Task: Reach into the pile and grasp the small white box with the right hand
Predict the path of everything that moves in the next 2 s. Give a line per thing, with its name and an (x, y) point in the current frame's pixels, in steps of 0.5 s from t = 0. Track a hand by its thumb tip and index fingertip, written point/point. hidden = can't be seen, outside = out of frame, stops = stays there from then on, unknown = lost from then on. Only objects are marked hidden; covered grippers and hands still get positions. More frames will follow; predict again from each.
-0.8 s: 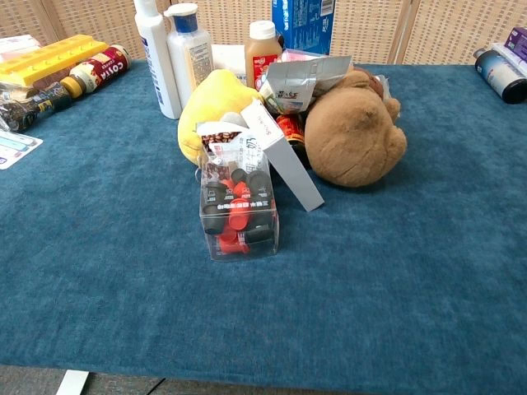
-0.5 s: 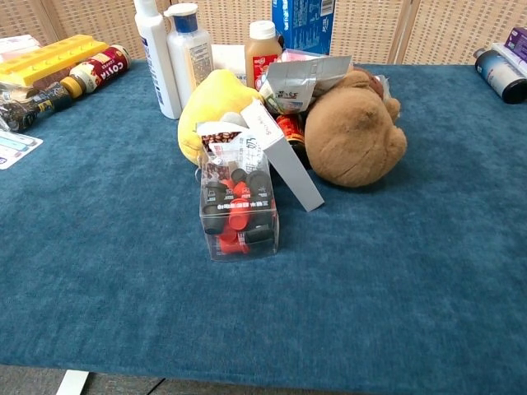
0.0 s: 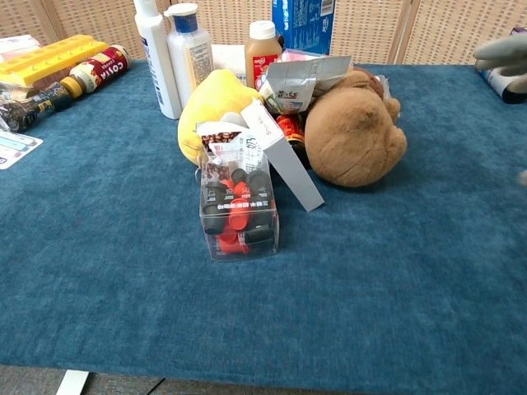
five-fingered robot hand: (520, 179)/(474, 54) (388, 195)/(337, 70) (323, 177)/(278, 69) (286, 187)/(244, 86) (272, 178)/(240, 97)

